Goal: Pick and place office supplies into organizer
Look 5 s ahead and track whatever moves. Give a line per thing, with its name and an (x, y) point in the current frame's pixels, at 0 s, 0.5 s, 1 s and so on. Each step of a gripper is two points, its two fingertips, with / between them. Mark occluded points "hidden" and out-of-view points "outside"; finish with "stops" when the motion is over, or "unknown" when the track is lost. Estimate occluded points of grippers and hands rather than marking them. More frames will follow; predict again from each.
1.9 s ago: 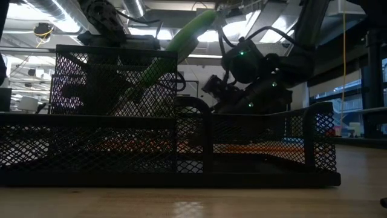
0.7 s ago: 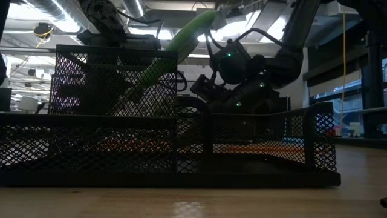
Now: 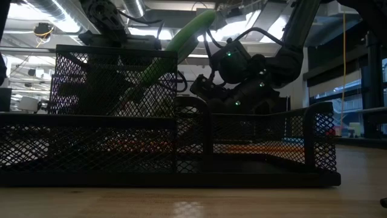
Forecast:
orange pencil: (151, 147) (150, 145) (150, 145) (150, 145) (150, 144) (133, 106) (119, 65) (110, 30) (89, 23) (64, 29) hidden
left gripper: (99, 144)/(121, 143) (100, 145)/(121, 144) (102, 146)/(120, 145) (105, 146)/(117, 145) (108, 147)/(114, 146) (106, 108)/(112, 107) (101, 68)/(107, 68) (81, 40)/(88, 39) (39, 33)/(46, 31) (7, 33)/(15, 29) outside
right gripper: (171, 148)/(176, 150) (169, 146)/(174, 148) (169, 146)/(174, 148) (167, 145)/(175, 148) (164, 144)/(177, 149) (212, 137)/(229, 139) (245, 132)/(266, 133) (250, 131)/(272, 132) (247, 132)/(269, 133) (244, 134)/(266, 135) (243, 135)/(264, 136)

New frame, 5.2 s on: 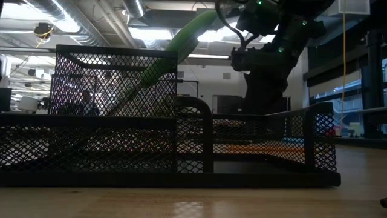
orange pencil: hidden hidden (139, 17) (136, 32) (133, 48) (120, 59) (107, 69) (94, 79) stops
green-handled scissors: (147, 78) (147, 78) (146, 77) (141, 76) (135, 74) (135, 75) (135, 76) stops
left gripper: outside outside outside outside outside outside outside outside outside (110, 27)/(114, 26) (108, 43)/(113, 41)
right gripper: (243, 136)/(264, 137) (242, 136)/(261, 138) (241, 137)/(258, 138) (238, 136)/(254, 137) (235, 135)/(250, 137) (235, 135)/(252, 137) (236, 136)/(253, 138) (237, 136)/(254, 138) (264, 137)/(282, 140) (305, 139)/(323, 141) (316, 139)/(334, 140)

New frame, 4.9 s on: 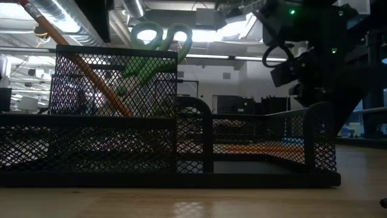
orange pencil: (270, 149) (270, 149) (270, 149) (269, 149) (260, 148) (220, 144) (198, 147) (197, 147) (195, 147) (194, 146) (193, 143)
left gripper: (105, 42)/(110, 41) (115, 46)/(121, 44) (118, 56)/(124, 54) (120, 59)/(127, 57) (119, 65)/(127, 63) (112, 72)/(122, 71) (113, 89)/(122, 88) (114, 106)/(128, 104) (114, 122)/(133, 121) (116, 134)/(138, 132) (120, 138)/(142, 136)
right gripper: (316, 138)/(334, 139) (319, 144)/(336, 145) (321, 151)/(337, 154) (318, 151)/(330, 154) (303, 151)/(309, 152) (244, 147)/(250, 148) (228, 148)/(234, 149) (228, 147)/(234, 148) (227, 147)/(233, 148) (225, 146)/(231, 147) (223, 143)/(229, 145)

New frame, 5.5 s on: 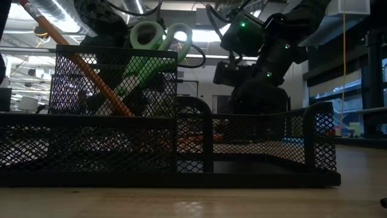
orange pencil: (192, 140) (191, 139) (189, 139) (187, 138) (189, 137) (189, 137) (197, 137) (214, 119) hidden hidden hidden
left gripper: (123, 142)/(145, 140) (124, 142)/(145, 141) (125, 143)/(145, 141) (126, 143)/(145, 142) (126, 143)/(145, 142) (125, 143)/(145, 142) (107, 139)/(131, 138) (78, 134)/(96, 133) (55, 132)/(69, 131) (38, 132)/(51, 131) (21, 132)/(33, 131)
right gripper: (221, 140)/(227, 142) (220, 138)/(226, 140) (219, 136)/(225, 138) (218, 134)/(224, 136) (221, 133)/(226, 135) (221, 133)/(227, 135) (228, 137)/(234, 139) (231, 121)/(237, 122) outside outside outside

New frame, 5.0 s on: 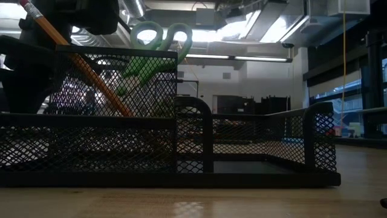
orange pencil: hidden (180, 10) (190, 27) (163, 40) (154, 45) (149, 56) (144, 66) (142, 73) (142, 79) (143, 84) (143, 85)
left gripper: (21, 132)/(33, 131) (9, 140)/(25, 139) (5, 143)/(22, 142) (5, 145)/(22, 143) (8, 147)/(24, 145) (9, 147)/(25, 146) (10, 148)/(26, 146) (9, 143)/(22, 142) (5, 135)/(13, 133) (1, 128)/(5, 125) outside
right gripper: outside (229, 0)/(235, 4) (237, 9)/(239, 18) (209, 12)/(213, 23) (196, 8)/(201, 18) (190, 16)/(196, 25) (183, 23)/(192, 32) outside outside outside (254, 34)/(259, 36)

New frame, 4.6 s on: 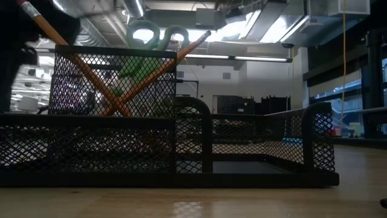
orange pencil: (94, 79) (94, 79) (94, 79) (94, 79) (94, 79) (94, 79) (95, 79) (103, 79) (94, 79) stops
left gripper: (0, 126)/(4, 124) outside outside outside outside outside outside outside outside outside (63, 109)/(79, 91)
right gripper: outside (254, 34)/(259, 36) (250, 45)/(254, 49) (248, 50)/(252, 55) (247, 54)/(250, 60) (243, 60)/(247, 64) stops

